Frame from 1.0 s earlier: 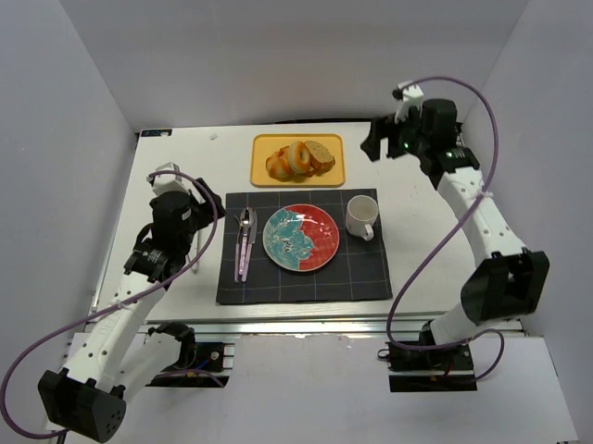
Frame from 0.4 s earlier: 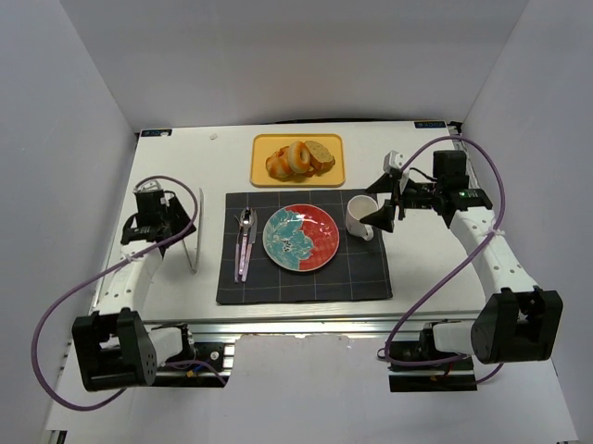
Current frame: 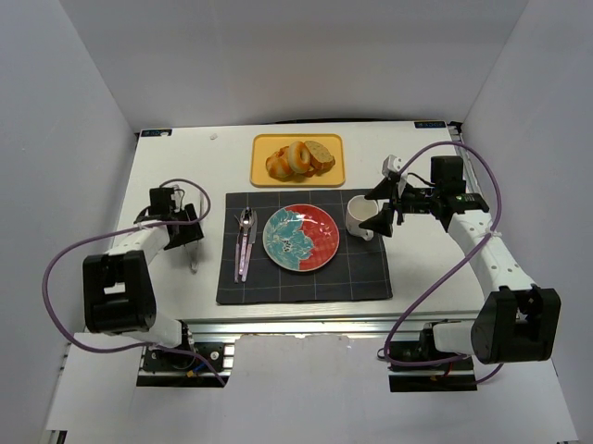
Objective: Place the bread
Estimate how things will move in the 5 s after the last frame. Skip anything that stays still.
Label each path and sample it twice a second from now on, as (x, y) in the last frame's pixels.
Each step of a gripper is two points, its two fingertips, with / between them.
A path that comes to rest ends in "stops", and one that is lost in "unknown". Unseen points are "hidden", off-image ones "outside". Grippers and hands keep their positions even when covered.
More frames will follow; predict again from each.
metal tongs: (192, 229) (192, 227) (210, 203) (262, 161) (274, 162) (278, 163) (279, 164) (277, 174) (272, 209) (270, 233) (270, 200)
orange bagel: (298, 157) (298, 157) (298, 157) (298, 157) (298, 157) (299, 157) (300, 158) (302, 166) (307, 196) (304, 229) (298, 230)
robot's left gripper: (180, 243)/(200, 237) (187, 240)/(197, 237) (206, 196)/(213, 194) (261, 166)/(272, 163) (269, 169)/(281, 167) (269, 173)/(282, 171) (271, 174)/(282, 173) (274, 172)/(279, 172) (266, 222)/(270, 222) (260, 245)/(272, 243) (266, 206)/(273, 205)
robot's right gripper: (358, 224)/(364, 197) (357, 223)/(363, 198) (358, 222)/(365, 197) (362, 217)/(370, 191) (366, 215)/(376, 190) stops

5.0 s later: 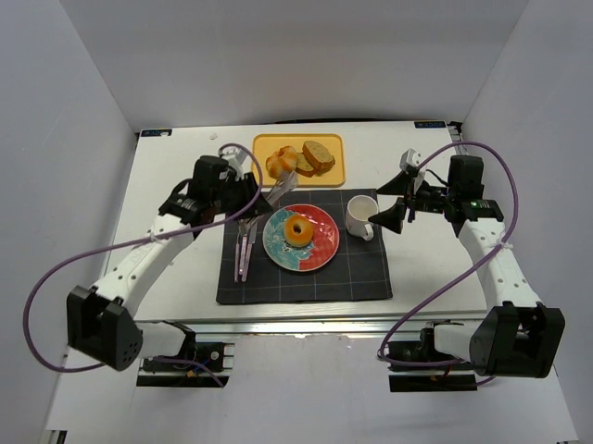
metal tongs: (269, 202) (291, 171) (298, 173) (302, 172) (301, 174) (297, 181) (281, 218) (272, 243) (249, 233) (207, 216) hidden
large bread slice: (319, 155) (319, 155) (319, 155) (319, 155) (321, 157) (324, 160) (322, 191) (316, 221) (316, 228) stops
robot's left gripper: (263, 211)/(272, 209) (289, 179)/(297, 174) (296, 183)/(305, 176) (298, 182)/(306, 175) (304, 175)/(307, 172) (300, 188)/(302, 186) (278, 227)/(280, 225) (267, 256)/(274, 252) (258, 245)/(266, 241) (194, 226)/(197, 226) (189, 224)/(192, 224)

